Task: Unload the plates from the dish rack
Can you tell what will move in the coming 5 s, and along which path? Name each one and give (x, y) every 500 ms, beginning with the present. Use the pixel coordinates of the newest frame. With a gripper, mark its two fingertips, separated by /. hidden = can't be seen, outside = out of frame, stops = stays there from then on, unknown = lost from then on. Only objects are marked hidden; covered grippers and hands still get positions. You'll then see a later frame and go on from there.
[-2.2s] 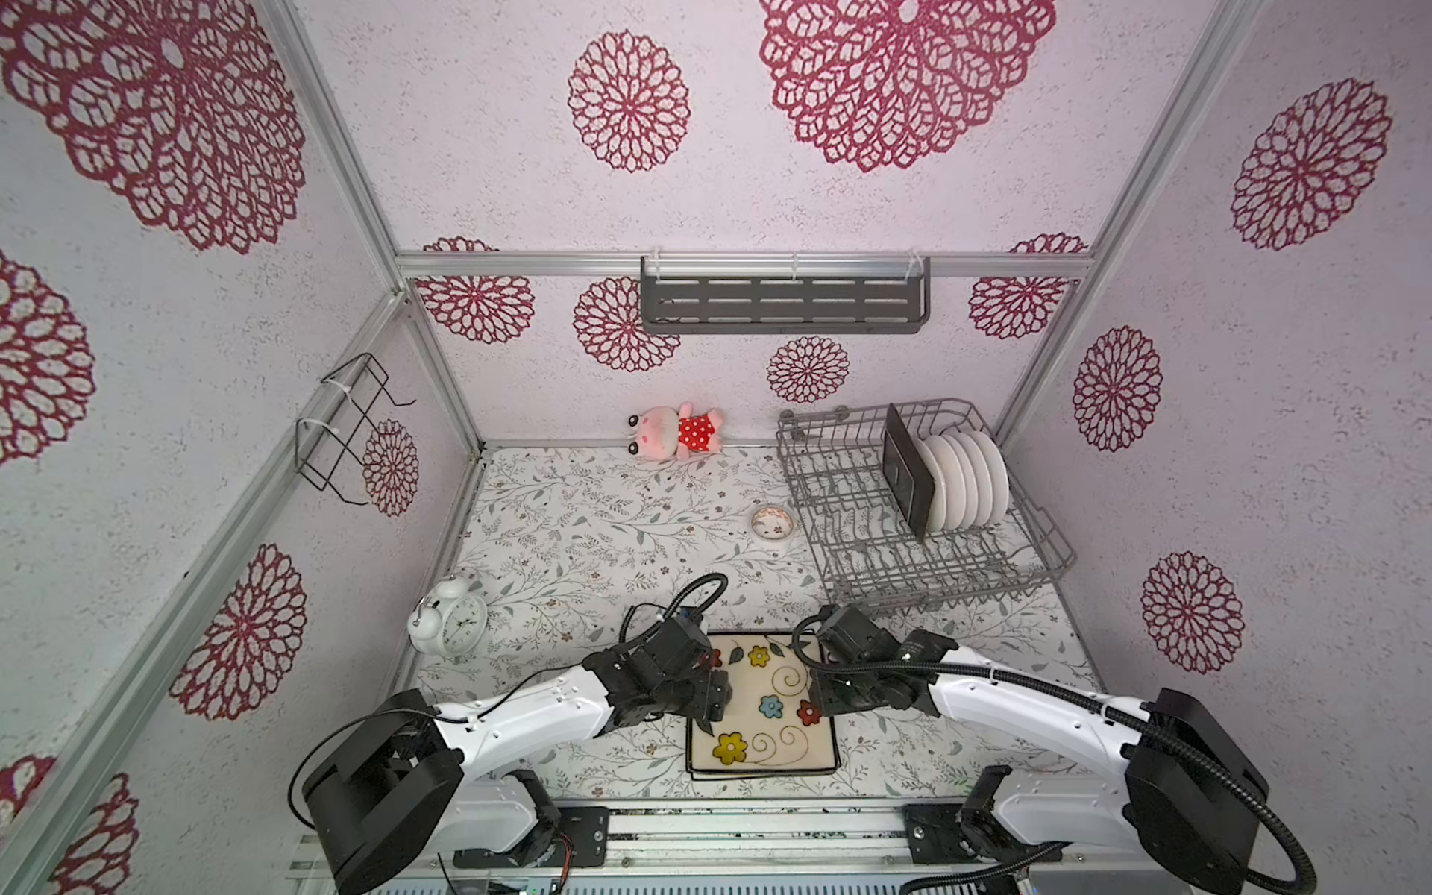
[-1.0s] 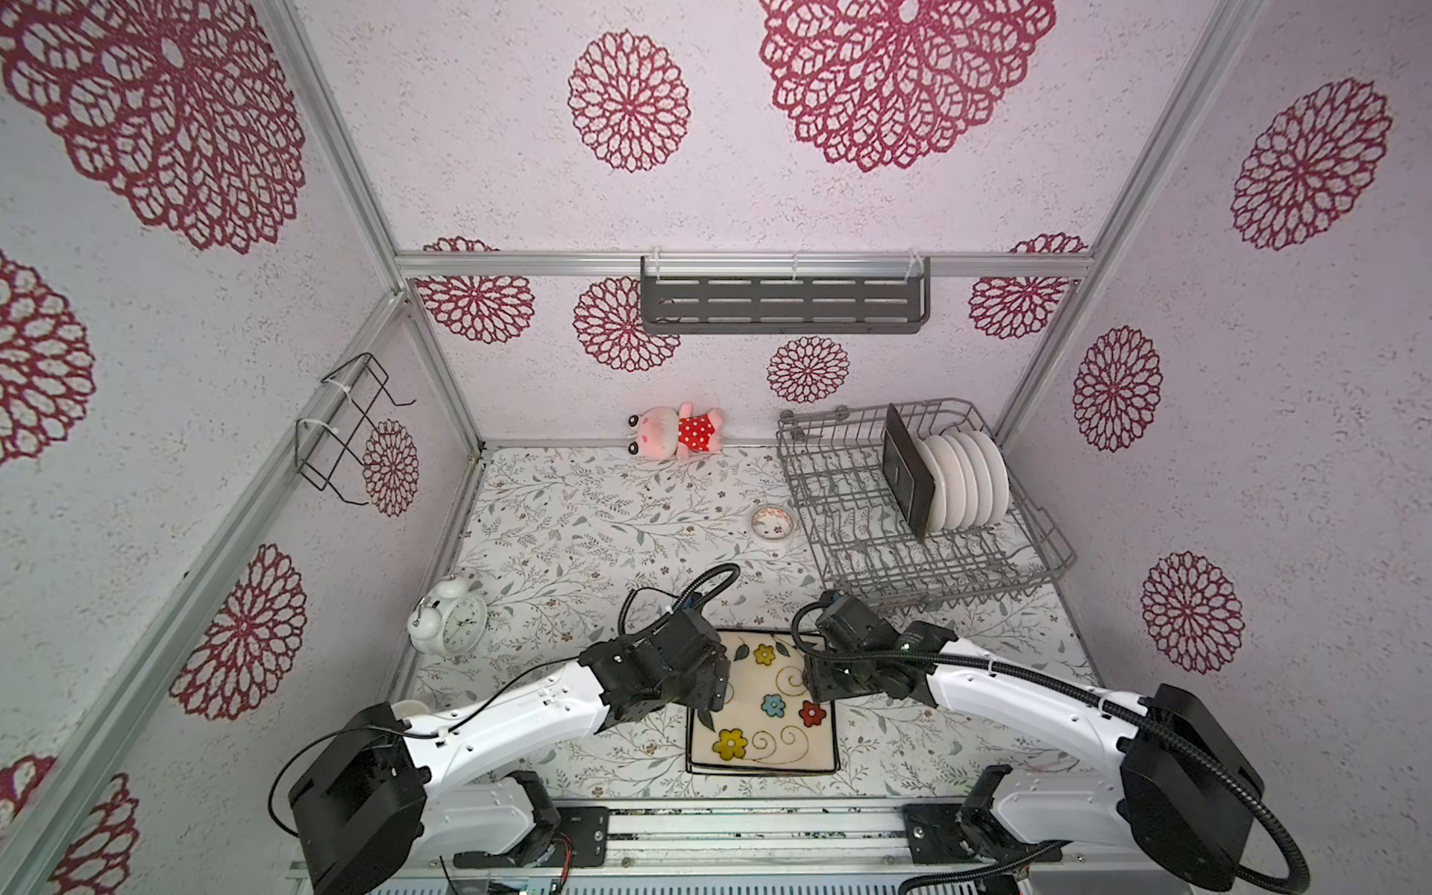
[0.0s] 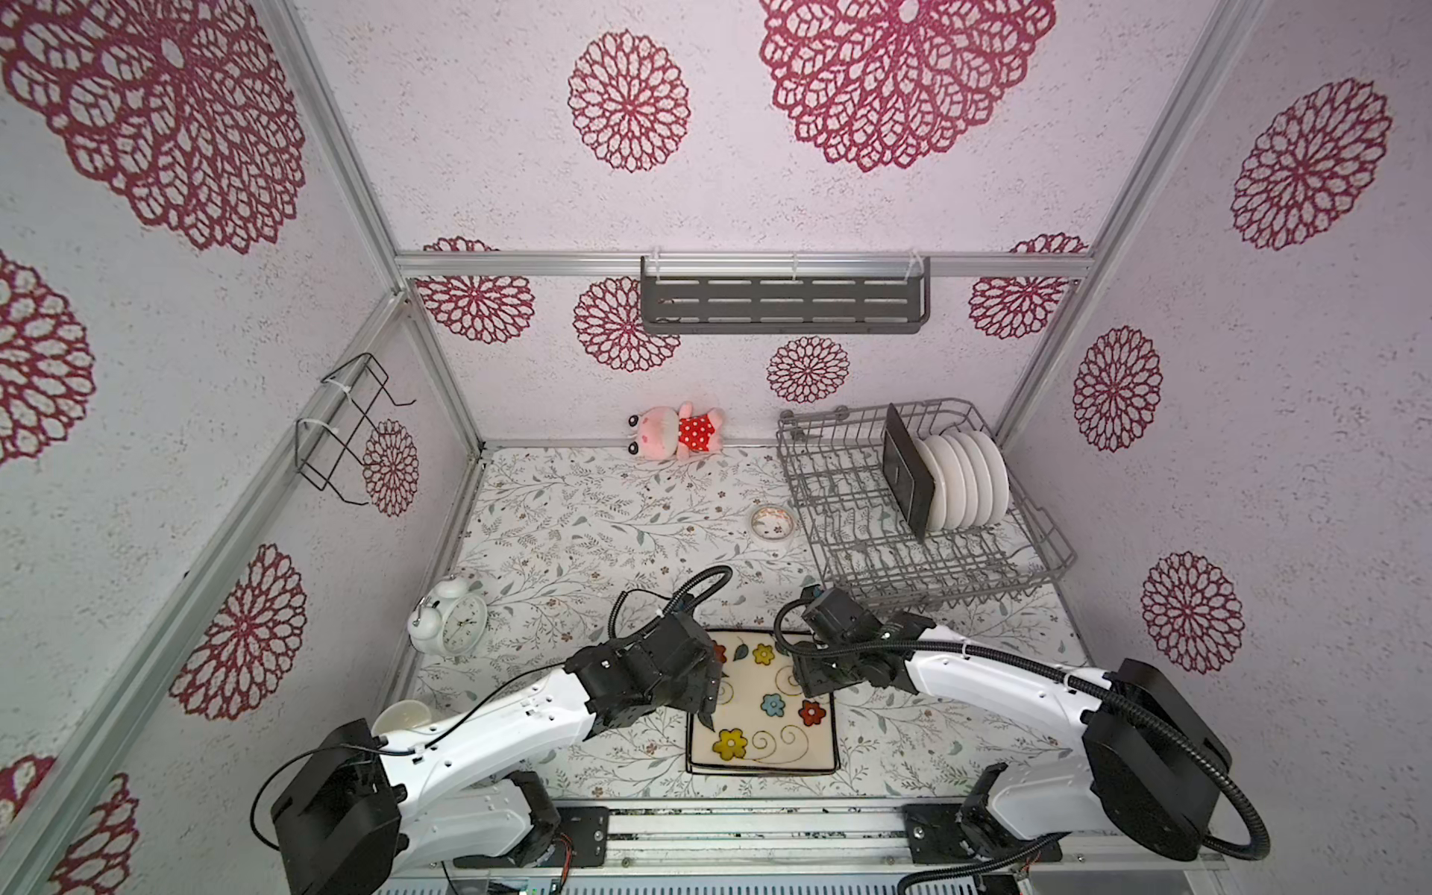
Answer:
robot's left gripper: (669, 667)/(718, 678) (669, 668)/(717, 678) (683, 689)/(722, 700) (693, 707)/(719, 713) (688, 712)/(721, 720) (653, 654)/(711, 666) (583, 592)/(650, 601) (560, 602)/(628, 610) stops
robot's right gripper: (797, 676)/(831, 665) (797, 676)/(831, 664) (801, 674)/(832, 662) (804, 672)/(832, 661) (805, 672)/(830, 662) (811, 641)/(862, 622) (920, 534)/(985, 531) (928, 530)/(972, 530) (913, 531)/(952, 525) (908, 515)/(941, 506) (903, 502)/(927, 493)

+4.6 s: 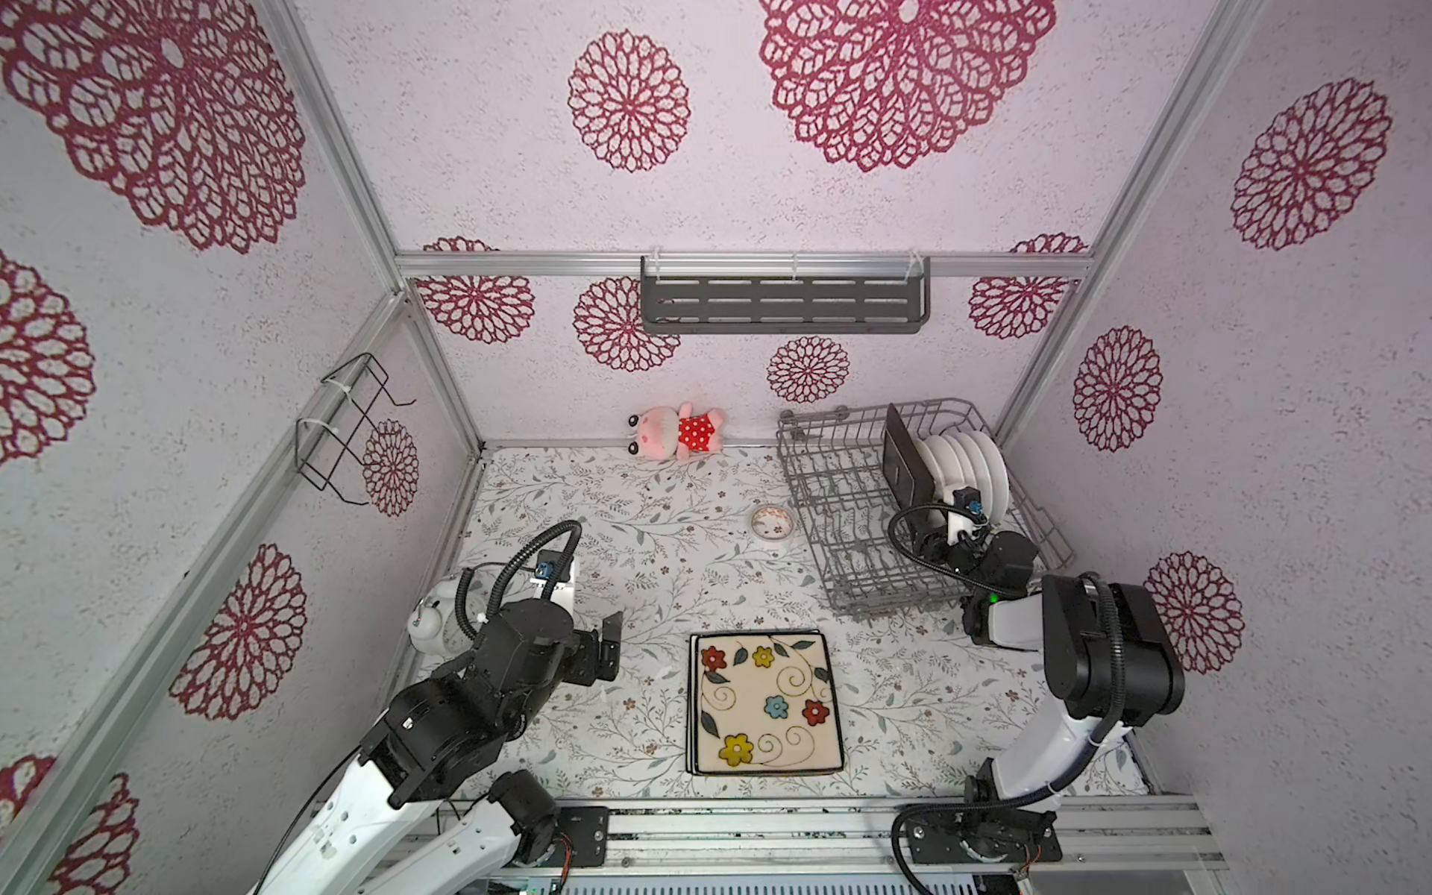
square black plate: (906, 470) (906, 470) (906, 472) (907, 473) (908, 474) (908, 475) (897, 483) (873, 490) (834, 512) (787, 544) (748, 565)
robot's left gripper: (548, 606)/(618, 617) (551, 601)/(620, 611) (558, 608)/(625, 619) (560, 610)/(626, 621) (554, 612)/(621, 620) (541, 616)/(609, 622) (527, 612)/(597, 616) (513, 611)/(586, 612) (522, 598)/(594, 600) (559, 571)/(627, 572) (586, 562)/(636, 553)
robot's right gripper: (906, 512)/(938, 502) (904, 502)/(925, 494) (904, 498)/(917, 493) (907, 494)/(912, 492) (909, 494)/(913, 492) (911, 490)/(915, 488) (906, 483)/(909, 481) (879, 494)/(883, 490) (826, 536)/(830, 532) (773, 593)/(774, 587) (735, 611)/(734, 607)

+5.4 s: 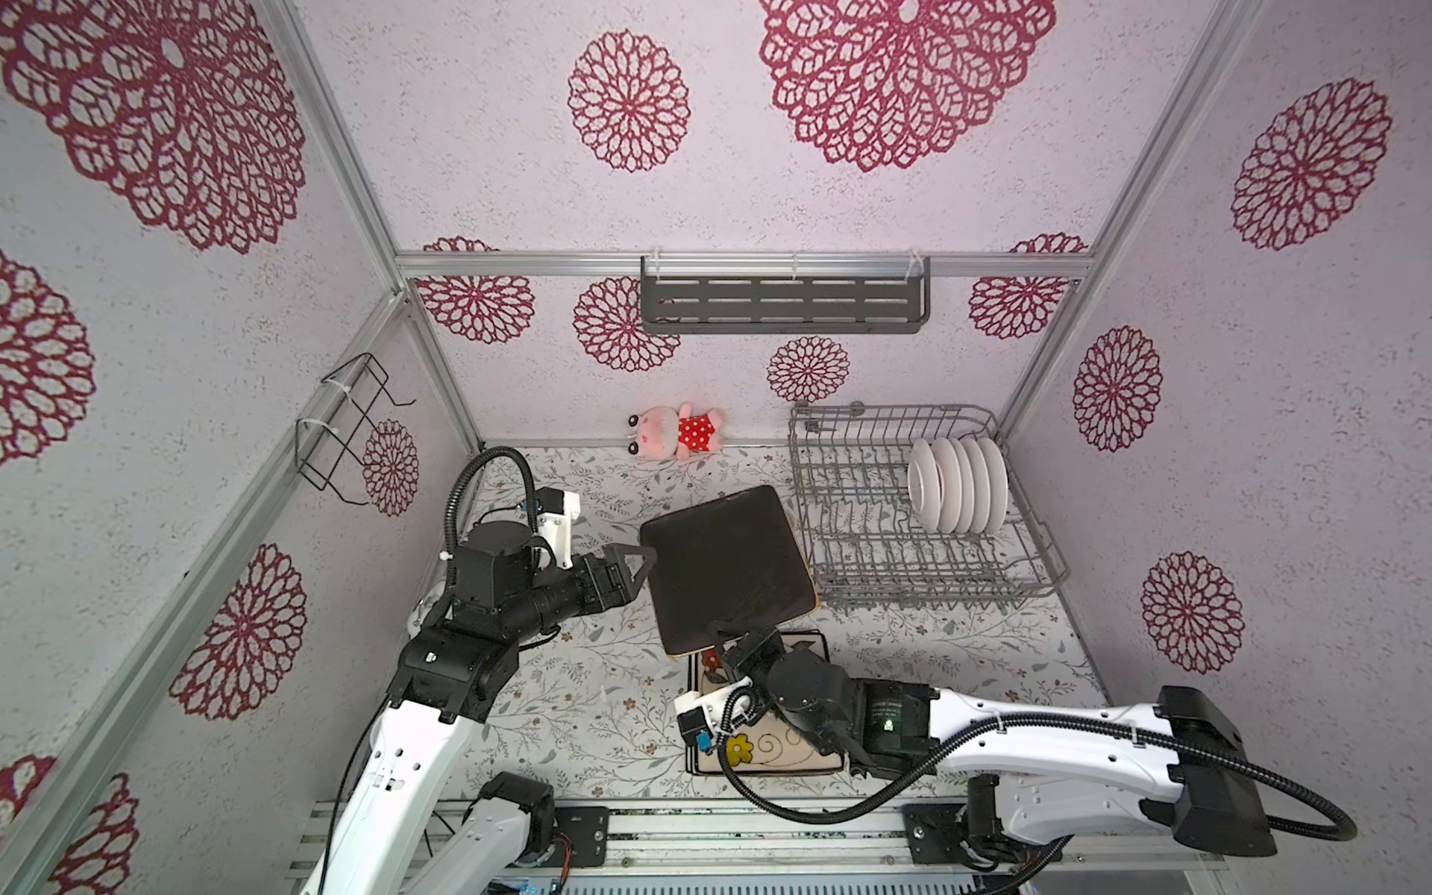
square black plate: (727, 568) (712, 564) (705, 560) (710, 555) (714, 569) (720, 609) (729, 645) (738, 666) (734, 675) stops
robot's left gripper: (611, 564)/(651, 554) (621, 573)/(658, 562) (638, 572)/(653, 567) (644, 560)/(650, 557) (646, 570)/(651, 567) (656, 609)/(659, 607) (668, 639)/(672, 637) (679, 661)/(683, 659) (677, 667)/(681, 665) stops
robot's right gripper: (712, 629)/(711, 626) (697, 625)/(695, 622) (686, 625)/(685, 622) (689, 617)/(688, 613) (691, 627)/(691, 624) (697, 670)/(693, 662) (705, 704)/(701, 693) (721, 728)/(716, 713) (730, 741)/(725, 723) (739, 740)/(734, 718) (770, 699)/(822, 638)

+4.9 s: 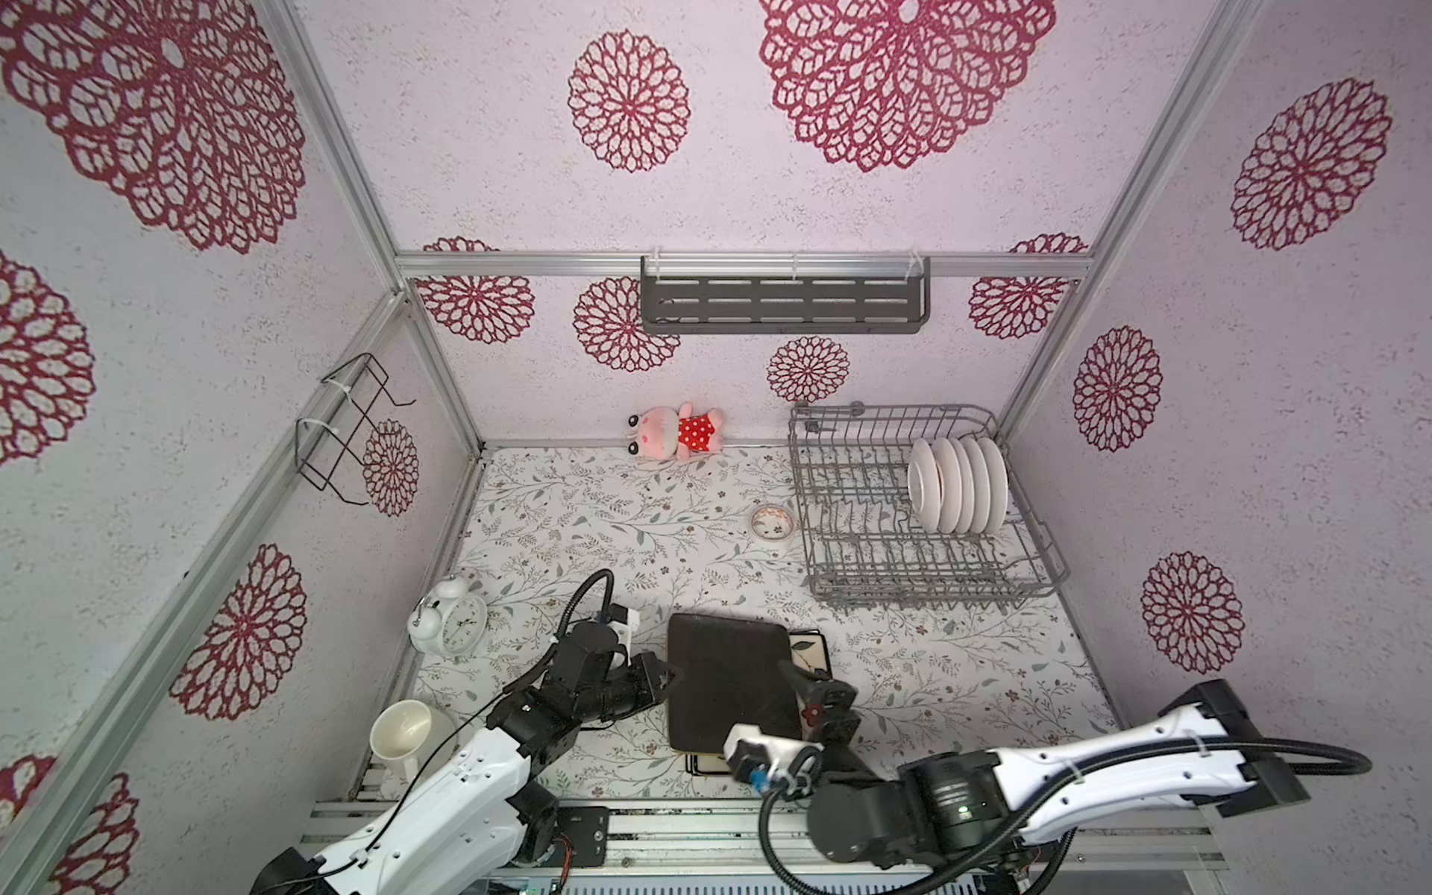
square black plate: (732, 682) (734, 685) (741, 691) (747, 691) (753, 693) stops
robot's left gripper: (679, 676)/(682, 674) (677, 678)/(680, 677) (686, 680)/(689, 678) (691, 678)/(694, 676) (697, 682)/(701, 680) (698, 688)/(705, 685) (698, 688)/(709, 685) (701, 688)/(716, 685) (642, 709)/(696, 699) (551, 606)/(621, 602) (465, 612)/(542, 604)
robot's right gripper: (751, 728)/(782, 664) (828, 637)/(894, 615) (828, 652)/(880, 648) (810, 682)/(841, 684) (812, 687)/(837, 690) (818, 693)/(835, 694) (819, 693)/(834, 694) (818, 693)/(840, 695) (821, 670)/(866, 667) (902, 534)/(974, 533) (933, 502)/(994, 510)

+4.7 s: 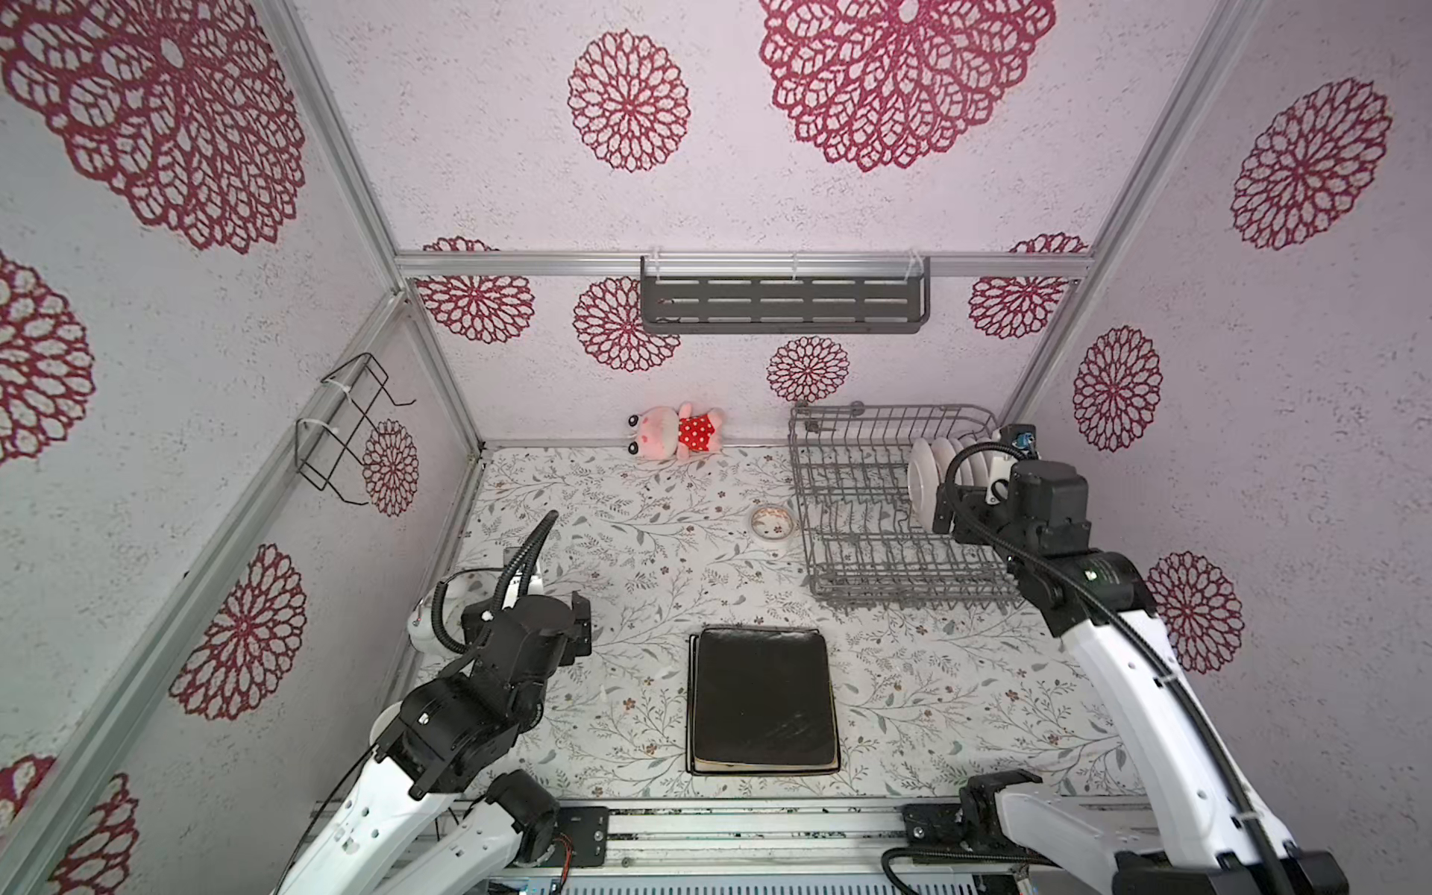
robot's left gripper: (498, 601)/(572, 597) (485, 603)/(559, 601) (634, 609)/(681, 656) (643, 618)/(687, 677) (648, 628)/(688, 695) stops
robot's right gripper: (940, 492)/(1011, 496) (920, 498)/(976, 505) (903, 496)/(950, 494) (905, 499)/(947, 489) (902, 508)/(939, 499) (908, 511)/(940, 502) (914, 504)/(947, 494) (921, 486)/(955, 477) (915, 489)/(944, 482) (914, 497)/(933, 492) (918, 497)/(926, 494)

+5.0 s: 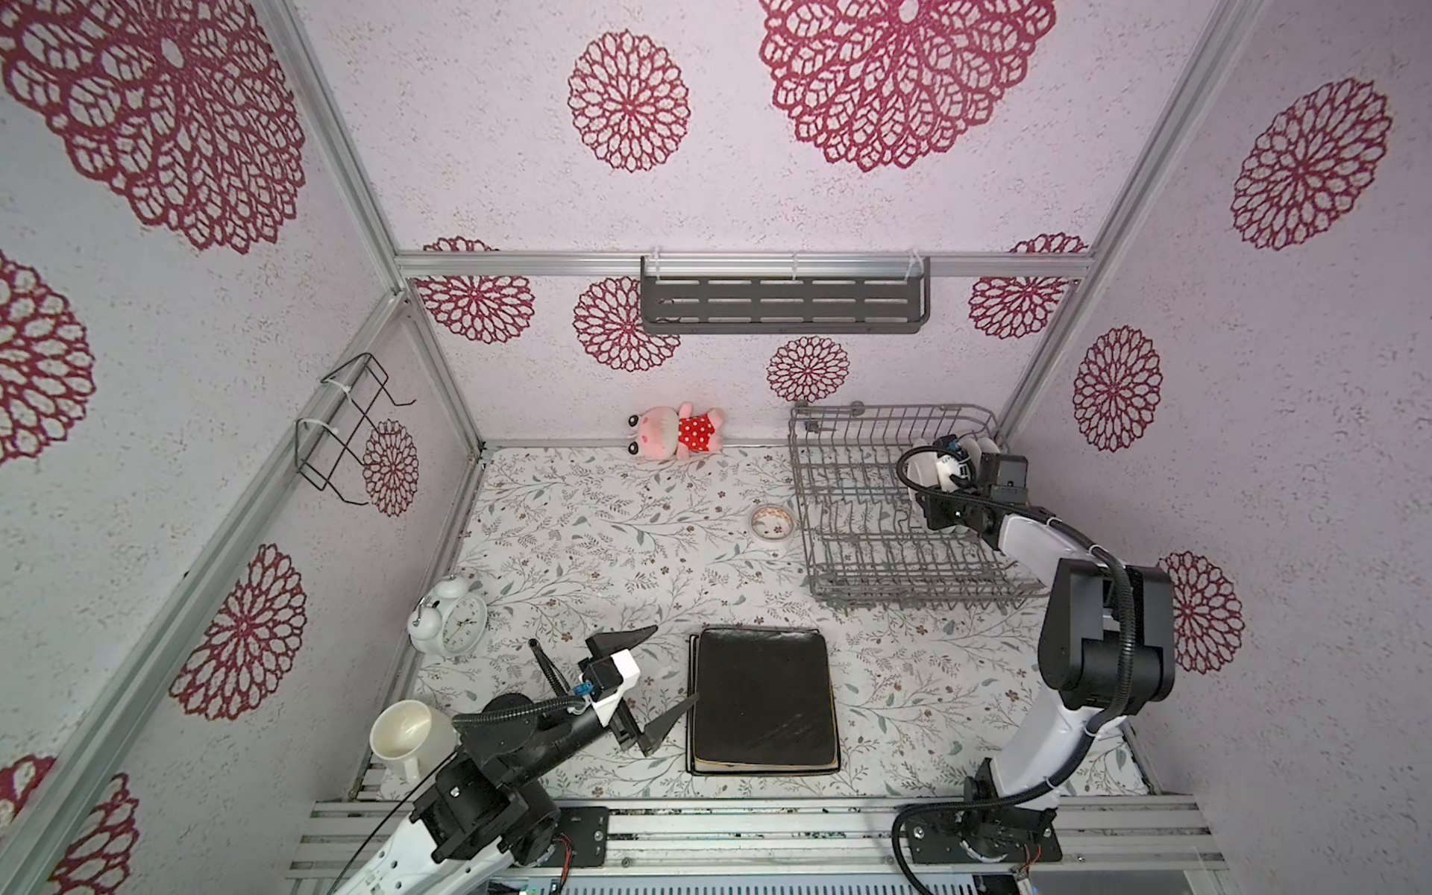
round plate with orange pattern: (931, 481) (933, 479) (942, 477) (845, 491) (748, 506) (688, 516) (688, 519) stops
robot's right gripper: (918, 497)/(926, 494) (919, 496)/(923, 495) (923, 488)/(926, 487) (843, 463)/(845, 460) (724, 504)/(724, 501) (708, 534)/(707, 531) (708, 538)/(706, 535) (713, 557)/(703, 537) (720, 565)/(702, 531) (743, 460)/(751, 405) (952, 339)/(1015, 322)

